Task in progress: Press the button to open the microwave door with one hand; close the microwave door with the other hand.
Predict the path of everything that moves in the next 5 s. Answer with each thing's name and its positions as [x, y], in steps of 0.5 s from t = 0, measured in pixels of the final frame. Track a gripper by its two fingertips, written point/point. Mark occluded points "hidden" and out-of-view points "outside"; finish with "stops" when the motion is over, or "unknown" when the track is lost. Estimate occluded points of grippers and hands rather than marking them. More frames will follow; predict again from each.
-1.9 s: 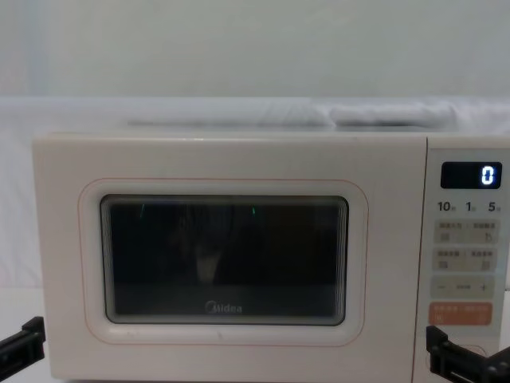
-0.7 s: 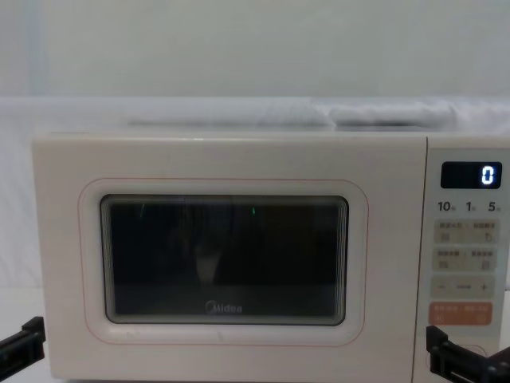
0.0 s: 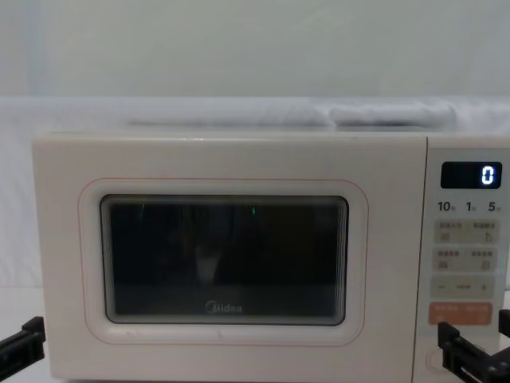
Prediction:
right gripper: [444, 332]/[504, 320] [469, 330]/[487, 326] [476, 330]/[484, 328] [475, 327]/[483, 326] [466, 318]/[473, 316] [450, 360]/[458, 357] [448, 377]/[456, 374] [443, 369]/[451, 367] [442, 366]/[450, 364] [445, 363]/[453, 361] [448, 358]/[456, 357]

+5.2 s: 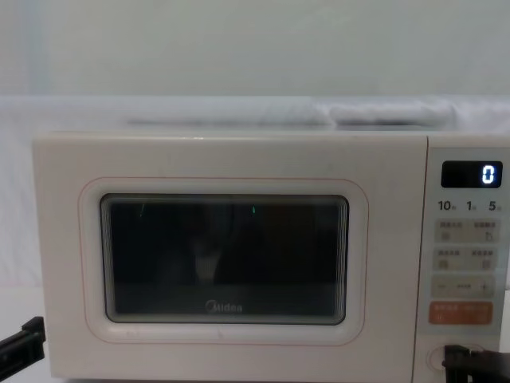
cream microwave door with window: [229, 259] [229, 259] [232, 263] [234, 267] [209, 278] [101, 280] [33, 281] stops
right gripper: [448, 356]/[456, 354] [449, 355]/[457, 353] [446, 355]/[454, 353] [443, 354]/[451, 353] [443, 353]/[451, 352] [456, 352]/[464, 350] [465, 353]/[473, 351] outside outside outside outside

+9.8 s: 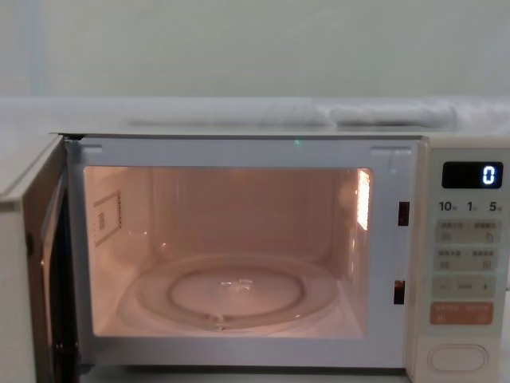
cream microwave door with window: [35, 281] [35, 281] [38, 281] [141, 280] [205, 277] [230, 272] [236, 268] [239, 265] [238, 262] [236, 260] [233, 259]
left gripper: outside outside outside [164, 199]/[155, 194] [215, 199]/[207, 195] [294, 196]/[285, 192] [372, 188]/[363, 184] [391, 180]/[382, 176] [393, 181]/[385, 178] [392, 184]/[384, 180] [388, 181]/[380, 178]

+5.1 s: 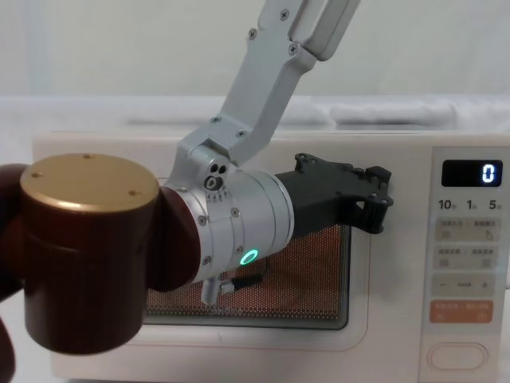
left gripper: [387, 180]/[379, 177] [383, 176]/[375, 173] [384, 171]/[376, 169] [325, 188]/[316, 184] [202, 211]/[191, 207] outside outside outside outside outside outside

